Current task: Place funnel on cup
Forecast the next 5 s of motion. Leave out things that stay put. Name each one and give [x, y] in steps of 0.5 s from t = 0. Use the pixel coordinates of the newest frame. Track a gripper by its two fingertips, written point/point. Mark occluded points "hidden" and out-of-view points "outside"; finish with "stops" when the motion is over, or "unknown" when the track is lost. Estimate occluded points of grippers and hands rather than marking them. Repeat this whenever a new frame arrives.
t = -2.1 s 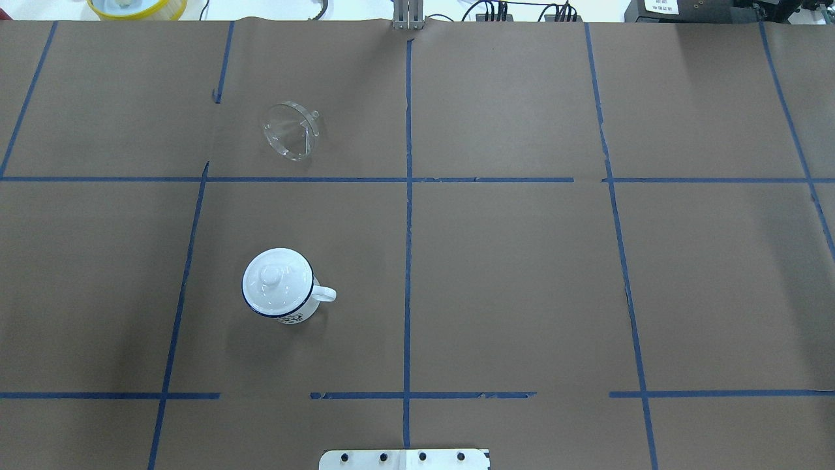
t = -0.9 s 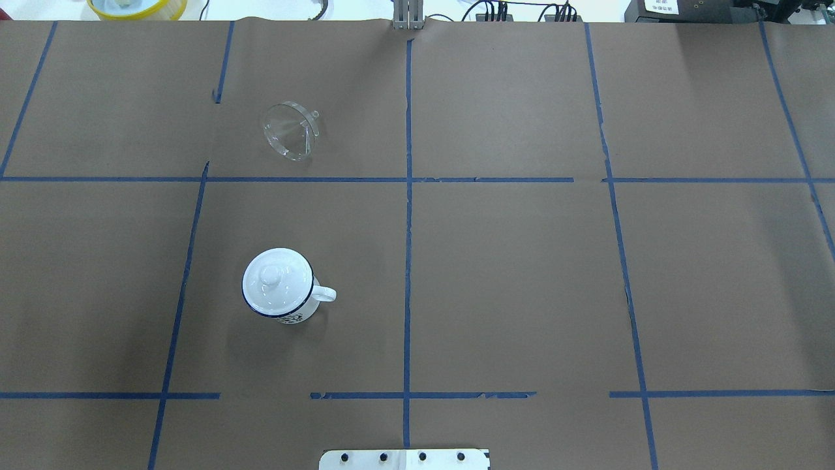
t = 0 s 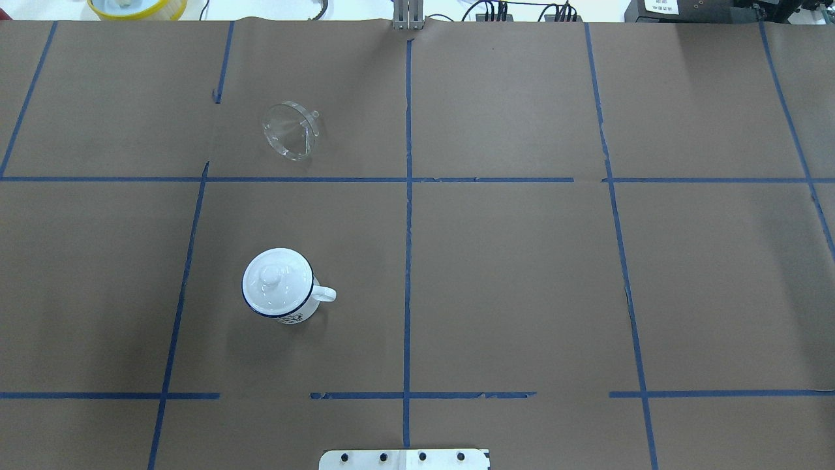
white round lid: [277, 281] [277, 281] [277, 281] [277, 281] [277, 281] [277, 281] [277, 281] [277, 281] [278, 281] [277, 279] [245, 274]
robot's left gripper: outside outside [101, 194]/[157, 175] [218, 254]/[271, 231] [243, 270]/[291, 252] [249, 270]/[292, 254] [255, 272]/[291, 258] [256, 278]/[293, 263] [259, 280]/[290, 268] [265, 280]/[286, 272] [231, 263]/[253, 253]

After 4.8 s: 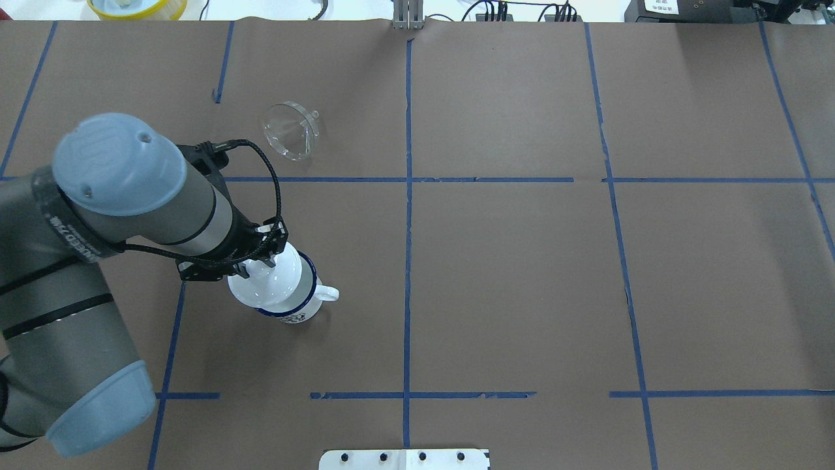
white round lid: [265, 273] [206, 275] [178, 287] [202, 310] [206, 317] stops
robot's left gripper: [249, 271]/[271, 262] [181, 273]/[204, 265] [167, 299]/[186, 290] [186, 312]/[205, 303] [191, 320]/[211, 311] [174, 288]/[212, 268] [231, 204]/[260, 175] [261, 146]/[276, 113] [268, 131]/[277, 97] [278, 127]/[285, 94] [281, 125]/[288, 93]

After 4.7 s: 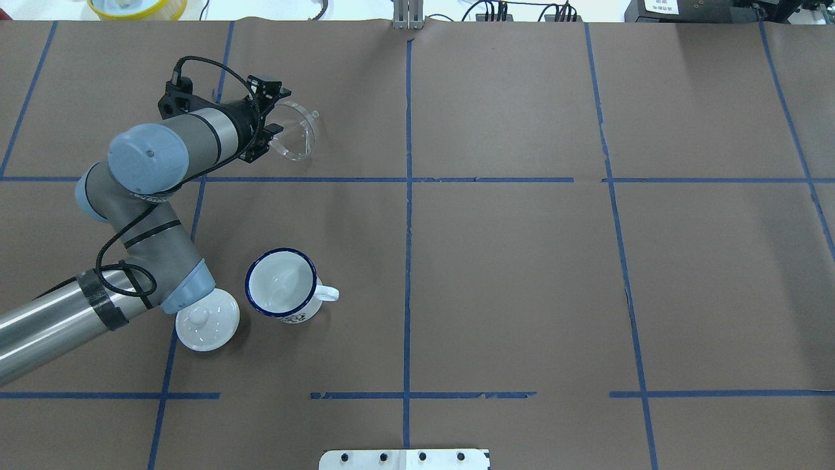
clear funnel: [291, 131] [291, 131] [291, 131] [292, 132] [291, 124] [289, 108] [284, 92] [251, 147] [271, 229] [277, 259] [277, 272]
robot's left gripper: [280, 126]/[287, 93] [282, 123]/[288, 93] [283, 113]/[289, 86] [287, 107]/[292, 86] [290, 97]/[291, 95] [288, 61]/[289, 59] [283, 74]/[284, 72] [269, 127]/[271, 125] [292, 205]/[293, 203] [291, 229]/[293, 227] [291, 250]/[293, 248]

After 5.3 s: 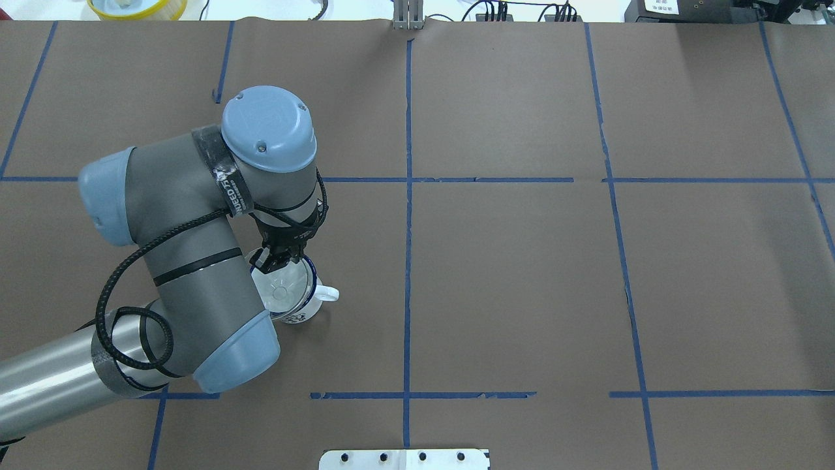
robot's left gripper: [294, 258]/[296, 256] [299, 259]/[300, 257] [299, 253]/[301, 252] [300, 252]/[302, 251] [289, 261]/[312, 239] [260, 250]/[308, 217] [189, 196]/[250, 168] [68, 130]/[139, 119] outside outside outside

